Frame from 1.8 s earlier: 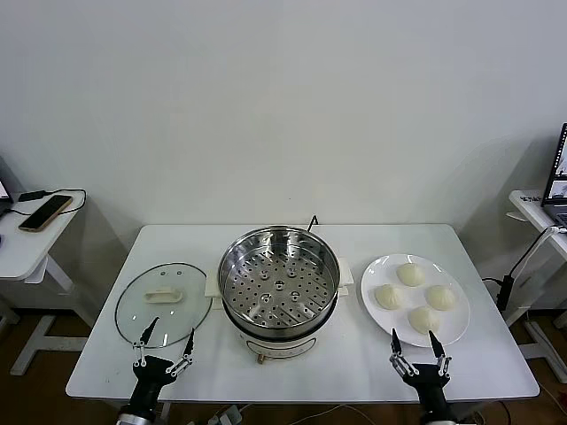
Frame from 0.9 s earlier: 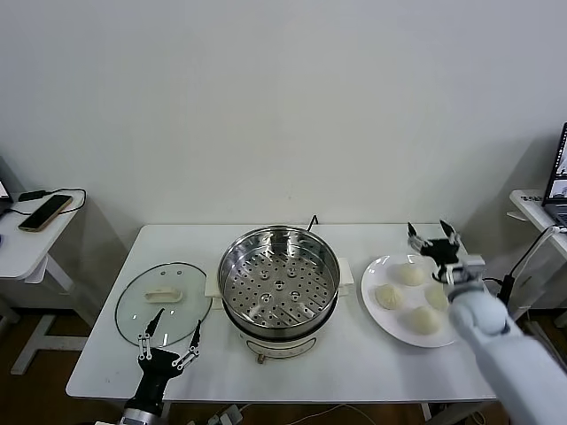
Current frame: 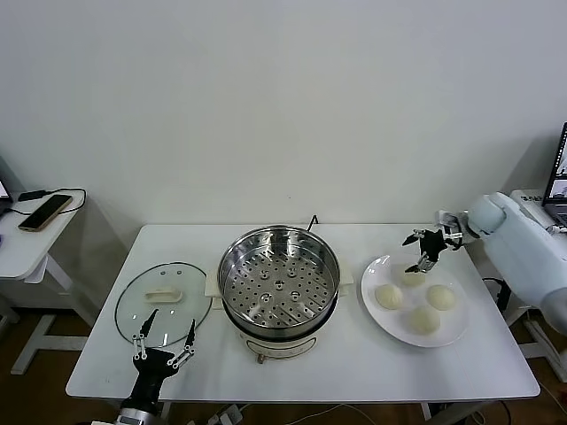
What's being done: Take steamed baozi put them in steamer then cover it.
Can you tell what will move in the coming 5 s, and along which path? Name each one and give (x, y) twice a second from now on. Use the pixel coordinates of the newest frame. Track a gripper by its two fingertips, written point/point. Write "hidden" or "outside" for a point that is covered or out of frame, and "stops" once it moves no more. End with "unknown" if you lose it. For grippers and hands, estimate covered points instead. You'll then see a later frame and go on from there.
white baozi: (410, 274) (410, 274) (407, 263) (403, 251) (373, 227) (314, 225) (285, 246) (277, 256) stops
robot's right gripper: (409, 251)/(413, 277) (414, 261)/(423, 287) (411, 259)/(419, 284) (409, 252)/(417, 272) (352, 204)/(368, 223) (290, 224)/(315, 234) (272, 251)/(297, 255) (264, 253)/(295, 258) (286, 225)/(315, 244) (367, 228)/(383, 256) (388, 266)/(399, 294)

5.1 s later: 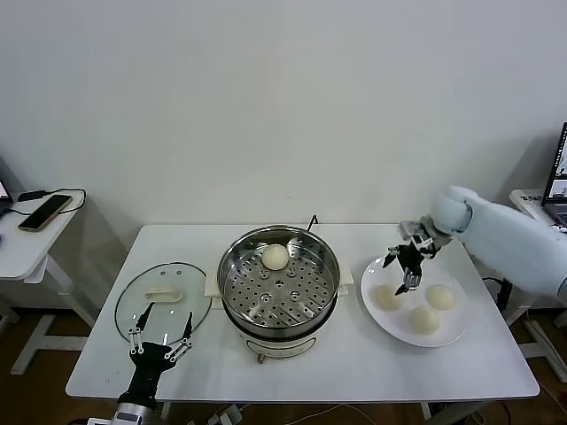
white baozi: (389, 297) (389, 294) (390, 284) (354, 245) (294, 255) (259, 274) (248, 283) stops
robot's right gripper: (388, 271)/(399, 299) (388, 283)/(397, 309) (390, 271)/(398, 292) (344, 226)/(355, 247) (280, 248)/(292, 270) (250, 266)/(259, 287) (244, 269)/(255, 296) (275, 247)/(291, 276) (381, 238)/(397, 269) (423, 279)/(438, 309) (422, 303)/(436, 332)

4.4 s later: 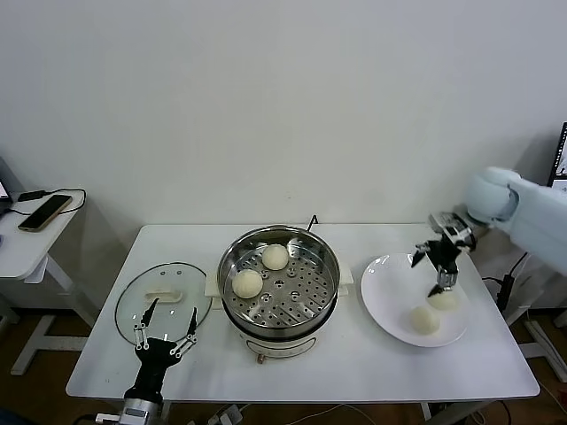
white baozi: (424, 320) (423, 313) (422, 306) (410, 299) (350, 295) (291, 290) (279, 299) (279, 309) stops
robot's right gripper: (420, 272)/(435, 303) (422, 299)/(436, 329) (421, 308)/(432, 333) (402, 271)/(416, 293) (319, 232)/(344, 247) (268, 287)/(298, 290) (269, 314)/(299, 311) (273, 294)/(310, 292) (349, 232)/(375, 257) (432, 246)/(445, 275) (446, 273)/(455, 301)

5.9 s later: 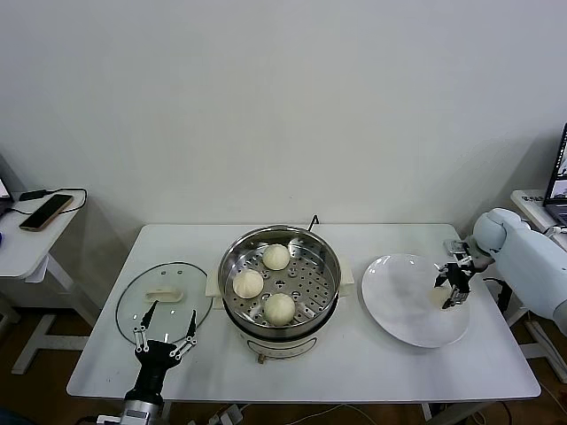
white baozi: (440, 297) (432, 274) (382, 247) (325, 248) (309, 265) (309, 276) stops
robot's left gripper: (155, 301)/(195, 310) (157, 297)/(197, 307) (162, 294)/(202, 304) (159, 295)/(200, 305) (156, 295)/(196, 304) (154, 295)/(194, 304) (152, 295)/(193, 304) (155, 291)/(195, 301) (156, 282)/(196, 293) (151, 270)/(185, 286) (147, 285)/(161, 305)
robot's right gripper: (442, 286)/(449, 308) (438, 264)/(446, 284) (368, 227)/(379, 247) (316, 240)/(328, 260) (301, 257)/(313, 276) (303, 268)/(315, 286) (300, 264)/(318, 289) (280, 221)/(293, 253) (327, 116)/(303, 149) (453, 159)/(413, 164) (475, 239)/(436, 236)

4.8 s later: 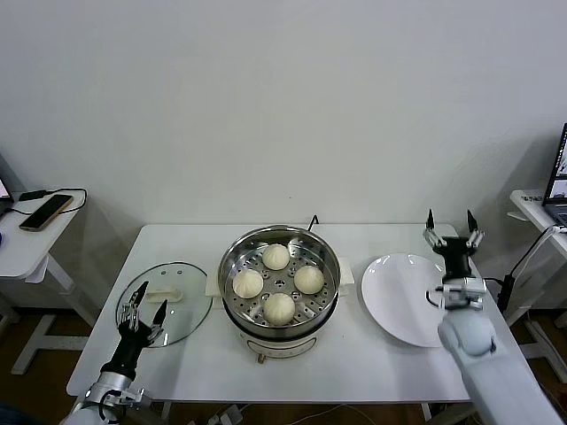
glass lid with cream handle: (163, 305) (163, 305) (163, 305) (163, 305) (163, 304) (164, 304) (155, 298) (150, 279) (178, 270) (227, 273) (276, 275)
robot's left gripper: (147, 280)/(169, 299) (153, 287)/(160, 305) (156, 279)/(159, 297) (160, 272)/(162, 290) (163, 266)/(165, 285) (163, 271)/(164, 281) (160, 272)/(161, 275) (136, 247)/(137, 250) (181, 228)/(184, 232) (251, 234)/(252, 238) (273, 239)/(273, 243)
robot's right gripper: (473, 214)/(434, 213) (477, 260)/(438, 256) (480, 277)/(441, 273) (479, 281)/(440, 278) (480, 283)/(441, 279) (478, 282)/(439, 279) (475, 283)/(436, 279) (478, 280)/(439, 277) (479, 280)/(440, 278) (474, 282)/(436, 279) (473, 282)/(435, 279)

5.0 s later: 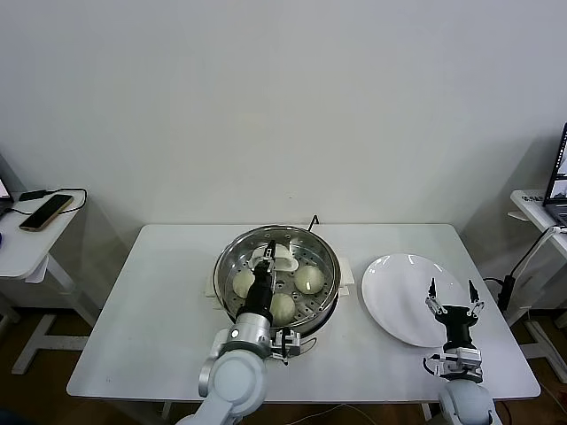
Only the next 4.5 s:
robot's left gripper: (273, 239)/(273, 243) (280, 237)/(280, 241) (281, 239)/(282, 243) (280, 239)/(280, 243) (277, 236)/(278, 248) (276, 238)/(280, 264) (252, 225)/(269, 254) (193, 214)/(230, 232) (169, 239)/(206, 249) (159, 251)/(196, 258)
robot's right gripper: (473, 282)/(435, 279) (471, 282)/(434, 279) (471, 281)/(434, 278) (471, 280)/(433, 277) (468, 279)/(431, 277) (464, 276)/(426, 274) (465, 275)/(427, 274) (450, 277)/(414, 276) (445, 283)/(411, 282) (444, 287)/(410, 286)

